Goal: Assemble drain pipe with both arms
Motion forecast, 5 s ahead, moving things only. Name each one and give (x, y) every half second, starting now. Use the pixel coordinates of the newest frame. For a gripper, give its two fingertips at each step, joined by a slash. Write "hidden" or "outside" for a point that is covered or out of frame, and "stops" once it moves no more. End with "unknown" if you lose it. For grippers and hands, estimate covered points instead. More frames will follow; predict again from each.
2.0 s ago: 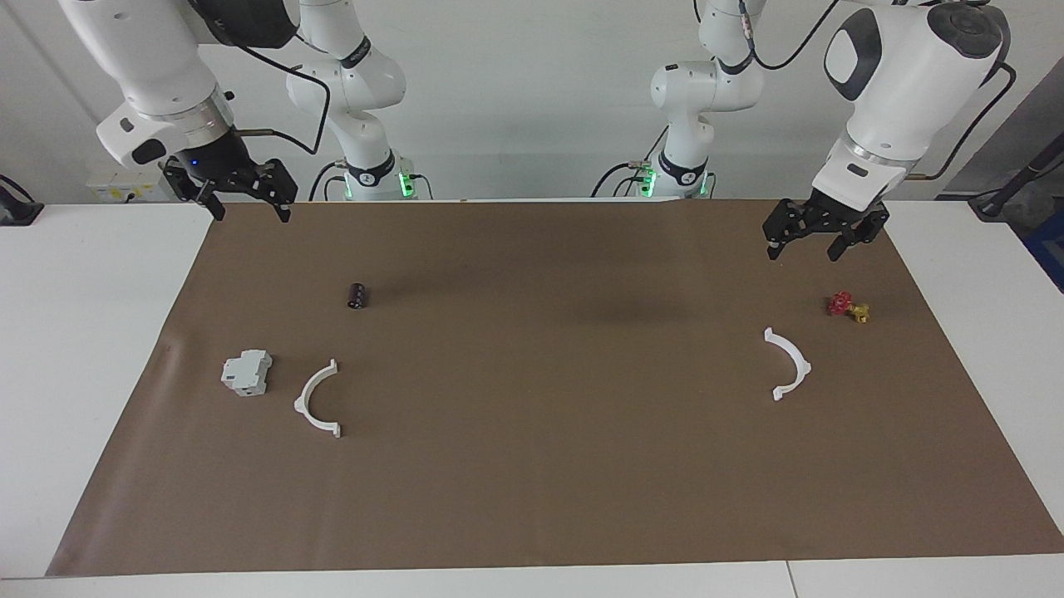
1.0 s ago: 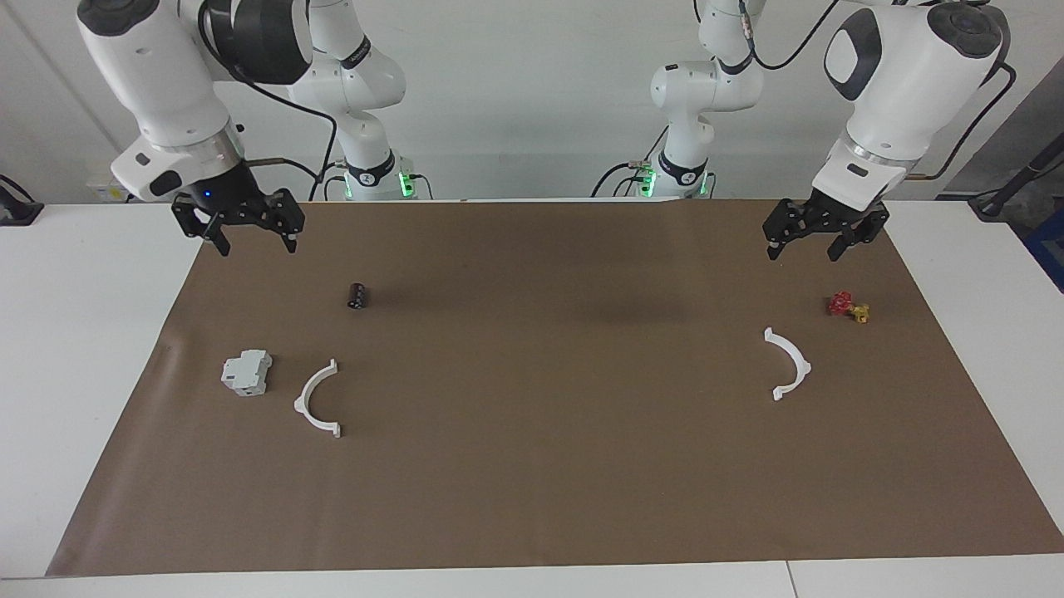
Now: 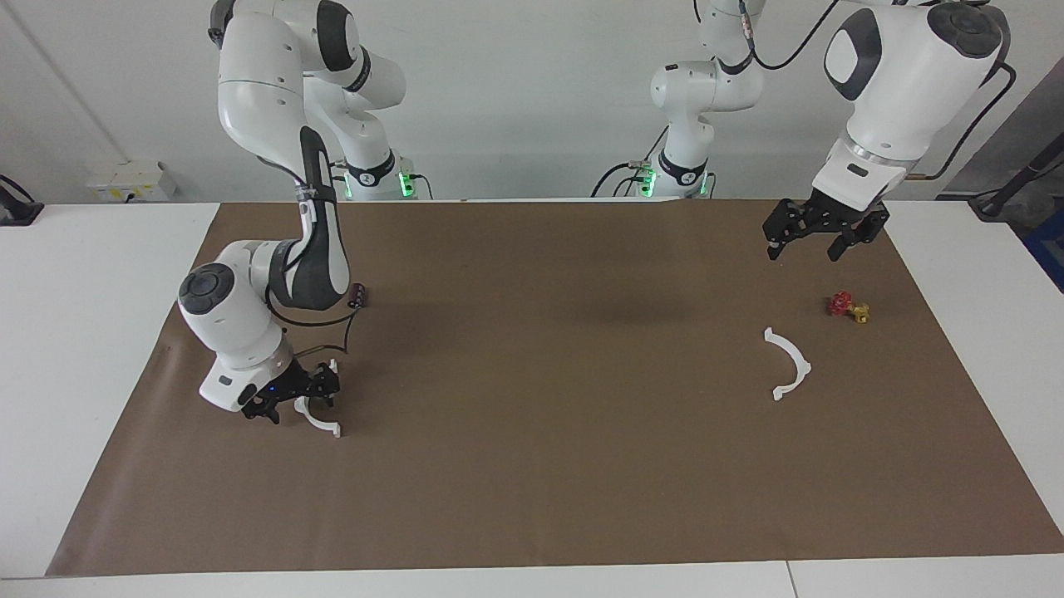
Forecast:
white half-ring pipe clamp: (314, 399) (314, 399) (324, 399) (404, 375) (530, 347) (537, 354) (549, 351) stops
robot's left gripper: (778, 253)/(835, 253) (778, 253)/(835, 253) (778, 253)/(835, 253) (778, 253)/(835, 253) (778, 253)/(834, 254) (777, 253)/(834, 254) (781, 252)/(838, 252) (788, 253)/(844, 251) (787, 252)/(842, 251) (793, 275)/(846, 272) (784, 319)/(832, 315)
robot's right gripper: (274, 419)/(324, 404) (284, 417)/(317, 406) (305, 414)/(316, 410) (422, 376)/(433, 374) (512, 355)/(522, 353) (521, 365)/(530, 362) (529, 362)/(539, 359) (528, 362)/(537, 360) (521, 362)/(553, 354) (421, 314)/(477, 311) (278, 271)/(339, 272)

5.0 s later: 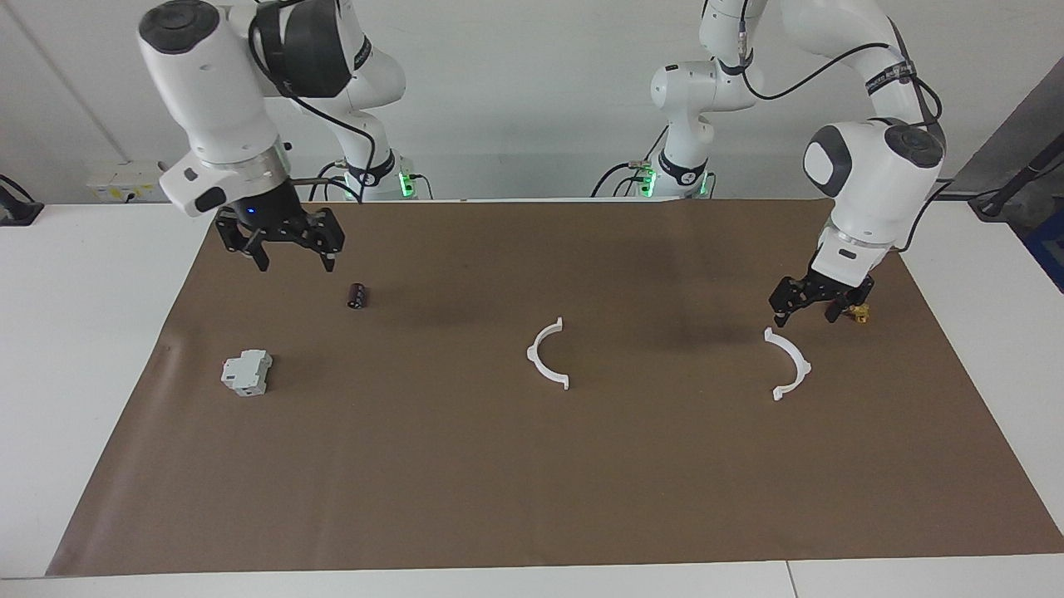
white half-ring pipe clamp: (791, 362) (791, 362) (791, 362) (791, 362) (770, 367) (684, 367) (653, 360) (630, 350) (599, 343) (593, 348) (590, 348)
robot's left gripper: (786, 323)/(833, 318) (791, 347)/(833, 338) (780, 363)/(812, 345) (782, 362)/(804, 349) (778, 357)/(780, 356) (679, 358)/(681, 357) (647, 349)/(649, 347) (634, 337)/(636, 335) (596, 330)/(598, 328) (594, 336)/(596, 334) (585, 335)/(587, 334)
robot's right gripper: (266, 266)/(327, 266) (200, 229)/(259, 233) (198, 229)/(258, 231) (179, 216)/(240, 218) (201, 216)/(264, 217) stops

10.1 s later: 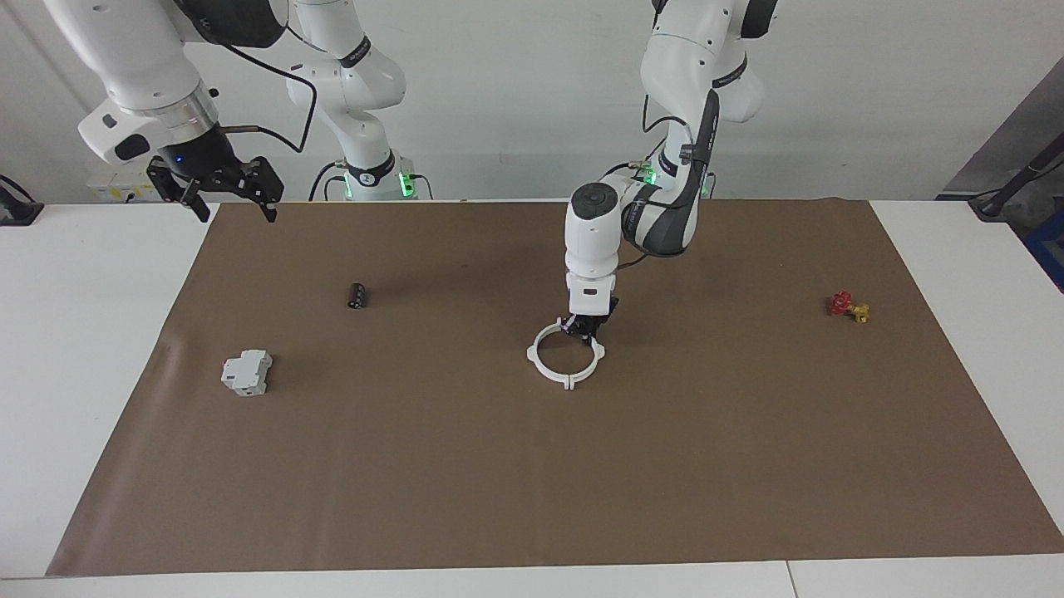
robot's left gripper: (587, 343)/(590, 341) (581, 345)/(593, 336) (571, 348)/(603, 325) (574, 346)/(605, 323) (586, 344)/(618, 316) (674, 317)/(712, 289) (785, 274)/(834, 261) (797, 228)/(850, 223) (814, 221)/(869, 221) (798, 241)/(853, 241) (791, 243)/(846, 243)

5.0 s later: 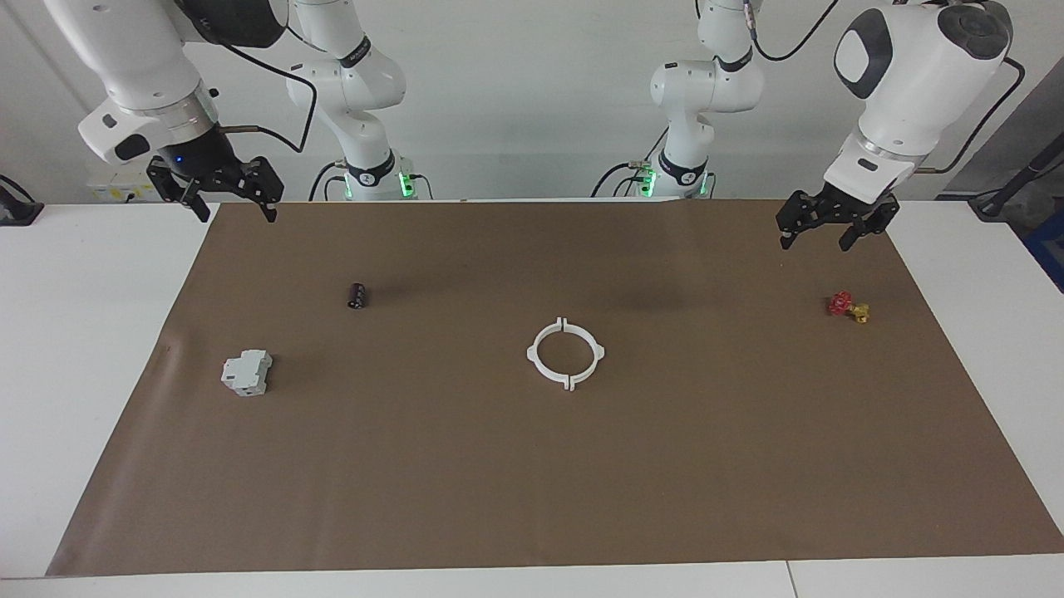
robot's left gripper: (791, 243)/(846, 243) (781, 243)/(836, 244) (785, 240)/(842, 241) (798, 240)/(853, 239) (793, 241)/(849, 238) (793, 241)/(848, 238) (793, 241)/(848, 239) (793, 242)/(849, 241) (794, 233)/(849, 231) (799, 225)/(854, 223) (798, 225)/(854, 223)

